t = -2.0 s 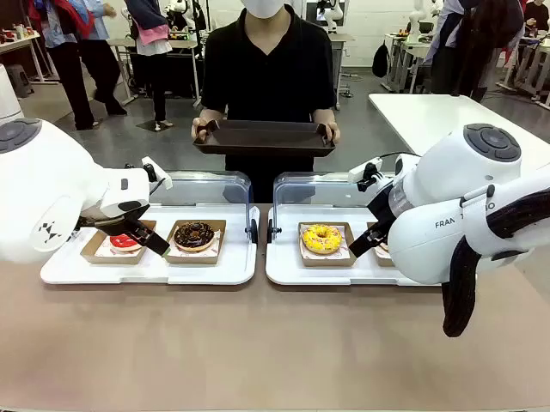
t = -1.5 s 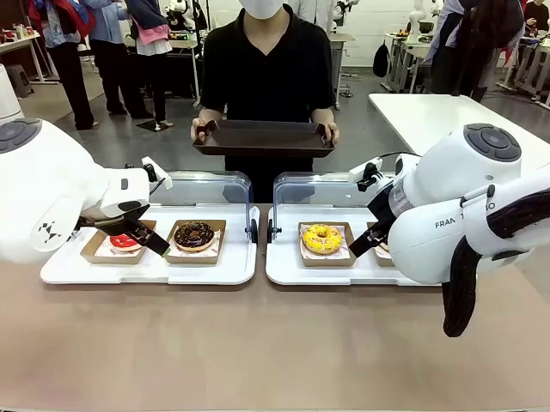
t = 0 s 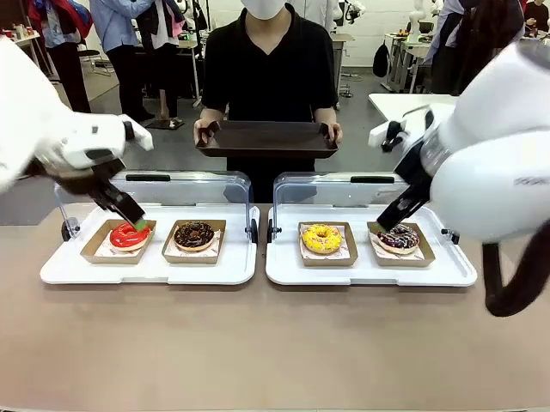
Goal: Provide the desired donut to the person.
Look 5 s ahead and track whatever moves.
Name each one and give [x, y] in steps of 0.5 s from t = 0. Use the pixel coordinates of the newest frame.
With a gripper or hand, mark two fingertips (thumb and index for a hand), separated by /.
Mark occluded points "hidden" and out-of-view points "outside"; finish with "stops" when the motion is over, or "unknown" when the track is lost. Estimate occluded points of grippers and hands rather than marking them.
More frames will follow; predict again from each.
hand on the right: [330, 127]/[332, 142] [334, 128]/[335, 142] [333, 128]/[334, 142] [331, 128]/[333, 142] [332, 128]/[333, 142] [331, 128]/[333, 142] [332, 125]/[337, 138] [335, 118]/[347, 125] [338, 111]/[357, 113] [335, 85]/[364, 83] [327, 108]/[342, 125]
robot's left gripper: [145, 232]/[115, 213] [115, 178]/[82, 158] [115, 178]/[82, 159] [93, 162]/[78, 153] [25, 134]/[43, 130] [3, 135]/[26, 127] outside/[11, 133] outside/[1, 134] stops
robot's right gripper: [409, 209]/[378, 231] [436, 169]/[400, 196] [437, 168]/[401, 195] [435, 162]/[417, 179] [458, 142]/[484, 146] [485, 145]/[514, 144] [507, 128]/[530, 127] [509, 142]/[530, 143] stops

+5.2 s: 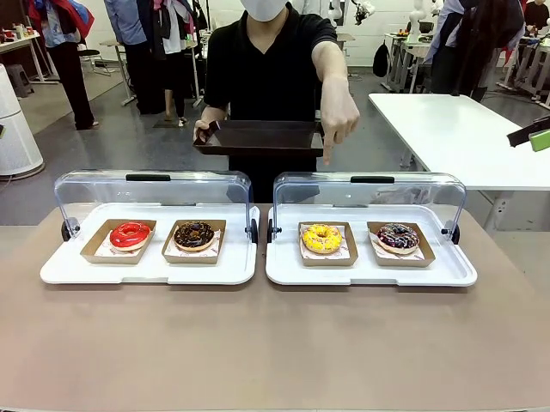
dark brown serving tray: [263, 138] [259, 136] [250, 139] [250, 140] [256, 139] [262, 139] [263, 139] stops
hand on the left: [207, 127]/[204, 140] [202, 126]/[198, 140] [194, 128]/[190, 142] [195, 129]/[190, 143] [200, 128]/[196, 142] [206, 127]/[202, 141] [207, 127]/[203, 141] [209, 127]/[204, 140] stops
robot's right gripper: [509, 143]/[530, 145] [509, 143]/[530, 145] [509, 143]/[530, 145] [509, 143]/[530, 145] [449, 154]/[470, 167] [370, 202]/[385, 227] [363, 216]/[373, 241] [363, 216]/[374, 241] [359, 217]/[370, 243] [345, 227]/[348, 256] [343, 231]/[346, 259]

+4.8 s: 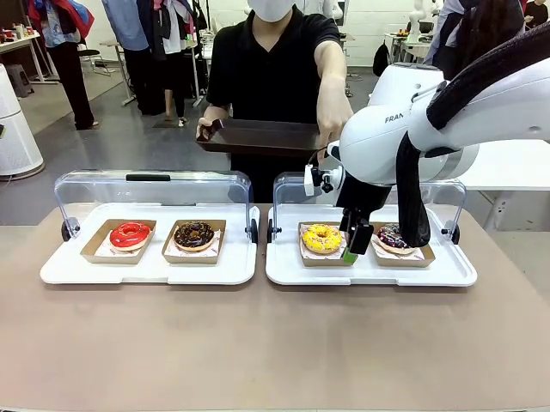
hand on the right: [321, 136]/[321, 164] [320, 136]/[320, 164] [318, 136]/[319, 164] [317, 136]/[318, 163] [316, 136]/[317, 163] [317, 136]/[318, 164] [317, 136]/[318, 164] [318, 136]/[319, 163] [319, 136]/[319, 163] [321, 133]/[322, 159] [321, 109]/[332, 129]
robot's right gripper: [343, 233]/[346, 261] [343, 233]/[346, 261] [341, 246]/[344, 273] [346, 245]/[350, 270] [344, 248]/[347, 273] [344, 247]/[346, 272] [343, 251]/[345, 271] [344, 261]/[345, 266] [344, 263]/[344, 265] [341, 263]/[341, 264] [346, 252]/[346, 253]

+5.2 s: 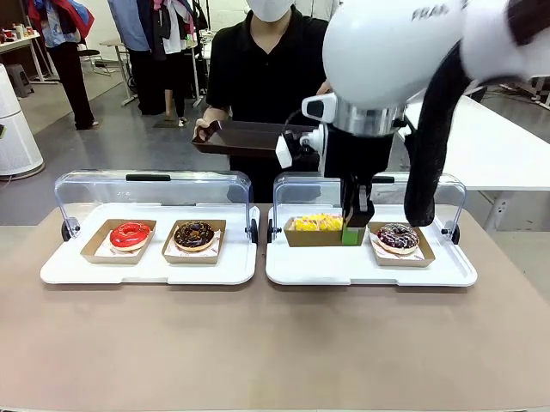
yellow donut in paper box: [325, 231] [315, 186] [312, 177] [310, 169] [310, 169] [309, 163] [303, 134] [297, 105] [299, 107] [313, 119] [313, 123]
dark brown serving tray: [262, 139] [263, 142] [261, 138] [259, 138] [258, 146] [258, 152] stops
hand on the left: [208, 125]/[203, 139] [209, 127]/[205, 141] [204, 123]/[200, 136] [197, 121]/[193, 136] [188, 128]/[184, 148] [185, 133]/[181, 155] [184, 133]/[180, 155] stops
hand on the right: [320, 94]/[338, 112] [328, 130]/[330, 145] [329, 128]/[331, 143] [331, 127]/[333, 143] [337, 132]/[337, 152] [340, 135]/[339, 157] stops
robot's right gripper: [348, 242]/[348, 243] [338, 196]/[338, 196] [333, 175]/[333, 176] [332, 174]/[332, 174] [332, 174]/[332, 175] [332, 174]/[332, 175] [329, 169]/[329, 169] [322, 106]/[322, 106] [316, 111]/[316, 111] [338, 124]/[338, 124] [331, 126]/[331, 126]

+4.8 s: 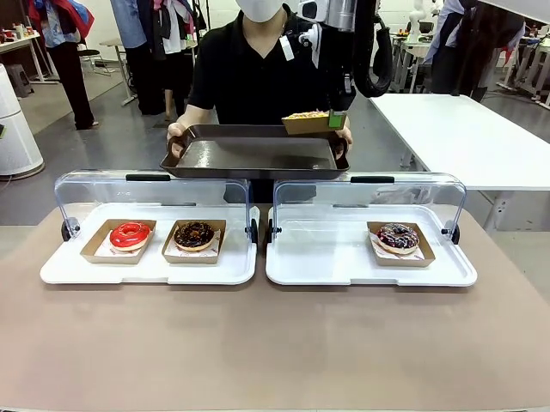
yellow donut in paper box: [314, 123] [313, 123] [311, 125] [304, 135] [301, 142] [301, 149] [302, 151] [299, 150] [296, 150] [300, 140] [304, 130]
dark brown serving tray: [254, 152] [255, 153] [256, 153] [257, 153] [257, 153] [257, 153] [257, 153] [255, 153] [252, 153] [259, 143] [266, 133]
hand on the left: [180, 133]/[176, 155] [180, 134]/[177, 155] [182, 134]/[178, 156] [182, 134]/[179, 156] [183, 134]/[180, 156] [183, 134]/[180, 156] [183, 134]/[180, 156] [180, 134]/[176, 156] [174, 135]/[173, 157] [185, 126]/[183, 146] [196, 118]/[193, 135]
hand on the right: [340, 134]/[338, 157] [340, 134]/[339, 158] [341, 134]/[339, 158] [341, 134]/[340, 158] [342, 134]/[340, 158] [342, 134]/[340, 158] [342, 134]/[339, 158] [340, 134]/[338, 158] [338, 136]/[334, 157] [337, 126]/[337, 146] [336, 117]/[339, 134]
robot's right gripper: [334, 126]/[334, 126] [331, 126]/[332, 127] [328, 127]/[328, 127] [321, 140]/[321, 140] [316, 148]/[316, 149] [317, 145]/[320, 157] [317, 141]/[322, 156] [317, 140]/[322, 156] [320, 135]/[327, 152] [369, 152]/[381, 175] [391, 172]/[404, 196]

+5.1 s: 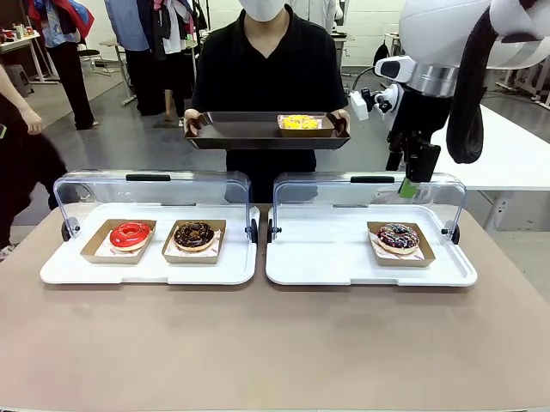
yellow donut in paper box: [305, 128] [308, 133] [308, 134] [309, 134] [309, 133] [309, 133] [309, 133] [307, 133] [304, 132] [299, 132] [293, 131]
dark brown serving tray: [267, 130] [274, 136] [275, 137] [276, 137] [276, 137] [277, 136] [276, 135] [274, 135] [271, 135] [267, 135] [261, 135]
hand on the left: [198, 116]/[195, 133] [211, 122]/[209, 139] [213, 125]/[210, 140] [214, 125]/[211, 140] [215, 125]/[212, 140] [216, 124]/[212, 139] [206, 114]/[200, 136] [192, 110]/[177, 124] [193, 127]/[184, 147] [194, 138]/[192, 168] [191, 139]/[190, 169]
hand on the right: [336, 115]/[339, 132] [337, 119]/[339, 138] [335, 120]/[339, 139] [335, 120]/[339, 139] [336, 120]/[339, 138] [336, 120]/[339, 138] [335, 120]/[339, 137] [334, 121]/[337, 137] [331, 120]/[333, 137] [325, 119]/[328, 136] [318, 119]/[322, 136]
robot's right gripper: [391, 172]/[404, 196] [391, 171]/[404, 196] [390, 162]/[404, 185] [455, 131]/[473, 154] [514, 166]/[531, 191] [518, 162]/[535, 186] stops

